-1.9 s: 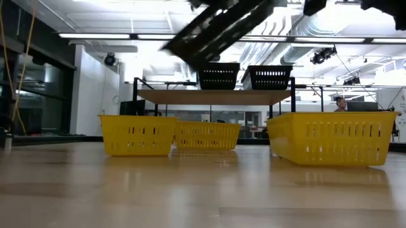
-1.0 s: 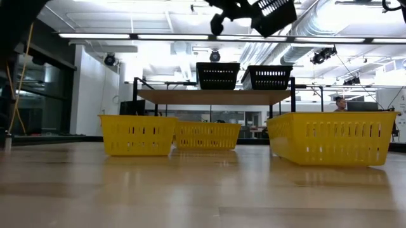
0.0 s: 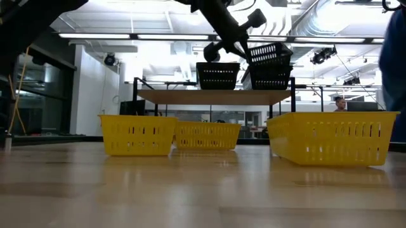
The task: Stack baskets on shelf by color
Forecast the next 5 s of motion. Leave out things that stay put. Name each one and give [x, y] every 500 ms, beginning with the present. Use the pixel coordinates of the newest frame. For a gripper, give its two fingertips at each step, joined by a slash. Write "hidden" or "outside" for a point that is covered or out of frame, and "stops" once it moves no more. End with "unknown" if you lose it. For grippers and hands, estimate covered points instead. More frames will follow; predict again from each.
black plastic basket: [269, 58] [268, 64] [268, 69] [267, 75] stops
robot's left gripper: [243, 54]/[243, 54] [241, 57]/[244, 56] [240, 47]/[249, 40] [236, 7]/outside [240, 6]/[249, 2] outside outside outside outside stops
robot's right gripper: outside outside outside outside outside outside outside [241, 3]/[241, 4] [211, 78]/[213, 74] [206, 120]/[207, 109] [212, 131]/[213, 121]

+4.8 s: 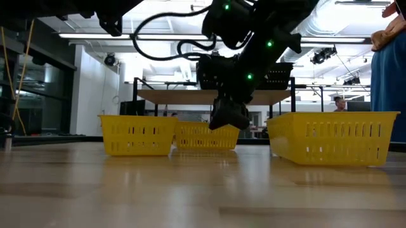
yellow plastic basket: [138, 135] [138, 135] [138, 135] [138, 135] [138, 135] [138, 135] [129, 135] [124, 120] [143, 74] [157, 64] [164, 69]
robot's left gripper: outside outside [147, 19]/[138, 4] [153, 79]/[150, 73] [157, 113]/[156, 115] [146, 124]/[146, 126] [137, 144]/[135, 149] [135, 123]/[135, 124] [131, 45]/[131, 45] [154, 65]/[154, 65] [164, 68]/[164, 68]
robot's right gripper: [211, 127]/[212, 116] [207, 127]/[208, 116] [230, 91]/[228, 80] [279, 62]/[279, 54] [281, 51]/[285, 47] [279, 51]/[283, 47] [278, 50]/[282, 46] [277, 48]/[280, 45] [274, 45]/[278, 42] [272, 44]/[276, 40] [272, 43]/[275, 39]

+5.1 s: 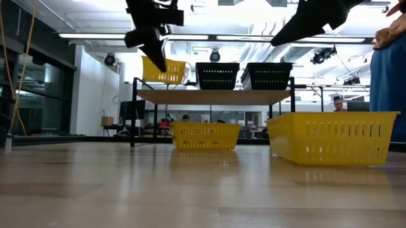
yellow plastic basket: [206, 136] [206, 136] [206, 136] [206, 136] [206, 136] [206, 136] [206, 136] [206, 136] [206, 136] [200, 130] [203, 84]
robot's left gripper: [164, 70]/[164, 70] [166, 77]/[166, 77] [167, 78]/[167, 78] [167, 77]/[166, 77] [166, 57]/[166, 58] [179, 7]/[180, 1] [183, 43]/[180, 43] [178, 113]/[172, 121] [179, 123]/[171, 131] [176, 125]/[175, 125] [173, 102]/[173, 102]
robot's right gripper: [272, 43]/[275, 39] [271, 42]/[274, 39] [271, 42]/[274, 39] [271, 42]/[274, 39] [270, 41]/[274, 38] [266, 35]/[270, 33] [266, 35]/[269, 32] [262, 33]/[265, 31] stops

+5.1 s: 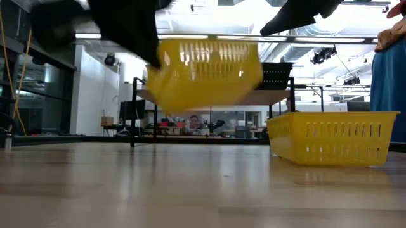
yellow plastic basket: [204, 73] [193, 4] [178, 36] [171, 52] [170, 57] [169, 61] [169, 67] [168, 74] stops
robot's left gripper: [174, 79]/[174, 79] outside [167, 29]/[167, 29] [167, 51]/[167, 51] [164, 54]/[164, 54] [163, 53]/[163, 53] [163, 53]/[163, 53] [164, 48]/[162, 52] [165, 36]/[164, 38] [183, 4]/[183, 4] [186, 17]/[186, 17]

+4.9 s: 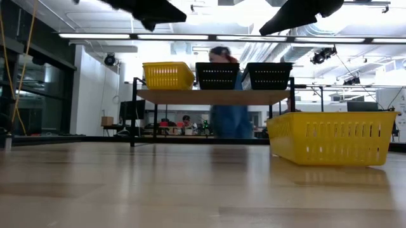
yellow plastic basket: [331, 138] [331, 138] [331, 138] [331, 138] [331, 138] [330, 138] [330, 137] hidden [173, 1] [161, 27] [170, 47]
robot's left gripper: [187, 19]/[187, 19] [164, 2]/[164, 2] [129, 9]/[129, 9] outside stops
robot's right gripper: [261, 32]/[263, 30] [257, 25]/[258, 25] outside [369, 58]/[345, 75] [354, 110]/[335, 111] [342, 128]/[325, 123] [339, 115]/[338, 115] outside outside [159, 16]/[159, 16] [166, 43]/[166, 43]

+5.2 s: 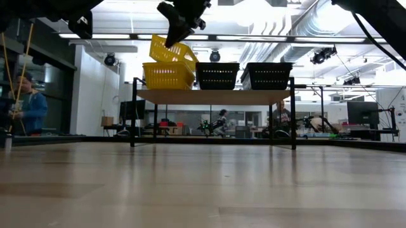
yellow plastic basket: [173, 54] [172, 56] [174, 57] [173, 62] [171, 69] stops
robot's left gripper: outside outside outside outside outside [110, 1]/[110, 1] [108, 6]/[108, 6] outside stops
robot's right gripper: [168, 46]/[168, 46] [168, 48]/[168, 48] [171, 50]/[171, 50] [171, 50]/[171, 50] [171, 46]/[177, 46] [196, 41]/[197, 41] [217, 34]/[217, 34] [237, 18]/[237, 18] [262, 36]/[262, 36] [207, 47]/[207, 47] [195, 70]/[195, 70]

